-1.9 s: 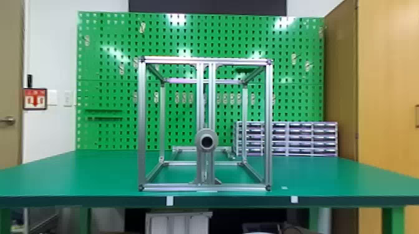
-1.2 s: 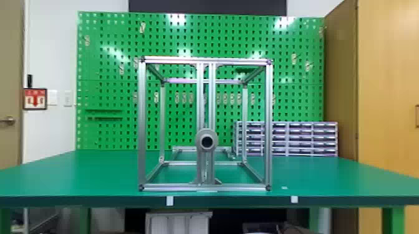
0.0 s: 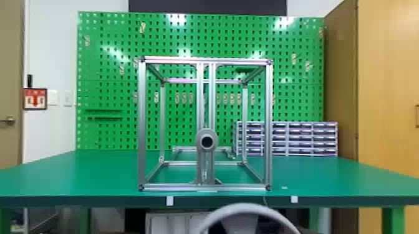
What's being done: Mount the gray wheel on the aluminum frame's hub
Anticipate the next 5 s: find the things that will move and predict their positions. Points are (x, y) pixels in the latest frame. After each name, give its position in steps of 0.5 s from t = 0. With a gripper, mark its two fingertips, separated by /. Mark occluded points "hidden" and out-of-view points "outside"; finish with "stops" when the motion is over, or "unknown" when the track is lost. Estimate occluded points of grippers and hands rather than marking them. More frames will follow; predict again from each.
gray five-spoke wheel: (244, 233) (230, 221) (217, 196) (207, 170) (203, 162) (201, 160) (203, 156) (205, 156) stops
robot's left gripper: outside outside outside outside outside outside outside outside outside outside (121, 223)/(157, 225)
robot's right gripper: outside outside (272, 203)/(276, 204) (264, 180)/(268, 181) (258, 174)/(262, 175) (258, 171)/(262, 173) (258, 166)/(262, 167) (260, 168)/(264, 169) stops

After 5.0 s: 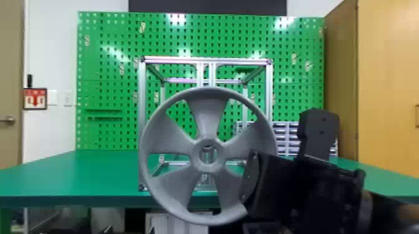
robot's left gripper: (121, 223)/(157, 225) (129, 203)/(162, 198) (133, 201)/(163, 194) (133, 197)/(164, 188) (136, 192)/(165, 182) (142, 180)/(165, 171) (143, 172)/(158, 166) (145, 170)/(154, 166) (146, 166)/(156, 163) (152, 161)/(161, 158) (156, 161)/(165, 158)

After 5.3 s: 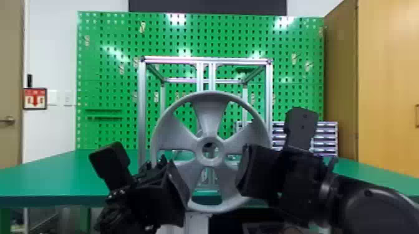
gray five-spoke wheel: (210, 152) (210, 151) (210, 147) (210, 145) (211, 143) (210, 143) (208, 143) stops
robot's left gripper: (159, 158)/(167, 155) (160, 155)/(169, 153) (159, 155)/(167, 152) (160, 151)/(169, 148) (159, 145)/(168, 143) (158, 145)/(166, 143) (157, 144)/(165, 142) (155, 141)/(163, 139) (154, 141)/(162, 139) (152, 139)/(160, 137) (149, 140)/(157, 139)
robot's right gripper: (259, 165)/(263, 166) (256, 164)/(260, 165) (257, 158)/(261, 159) (257, 158)/(261, 159) (256, 155)/(260, 155) (254, 157)/(257, 157) (253, 155)/(257, 156) stops

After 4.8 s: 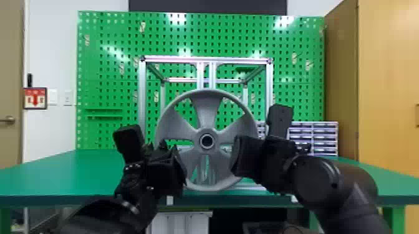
robot's left gripper: (150, 139)/(158, 138) (148, 140)/(157, 138) (147, 141)/(160, 138) (141, 143)/(168, 138) (137, 146)/(172, 139) (137, 146)/(172, 140) (129, 148)/(166, 141) (115, 161)/(154, 156) (98, 194)/(139, 192) outside outside
robot's right gripper: (254, 153)/(258, 154) (255, 153)/(259, 154) (254, 154)/(262, 156) (246, 152)/(269, 158) (241, 151)/(275, 160) (240, 150)/(275, 159) (242, 147)/(278, 159) (258, 162)/(295, 175) (270, 205)/(308, 215) outside outside

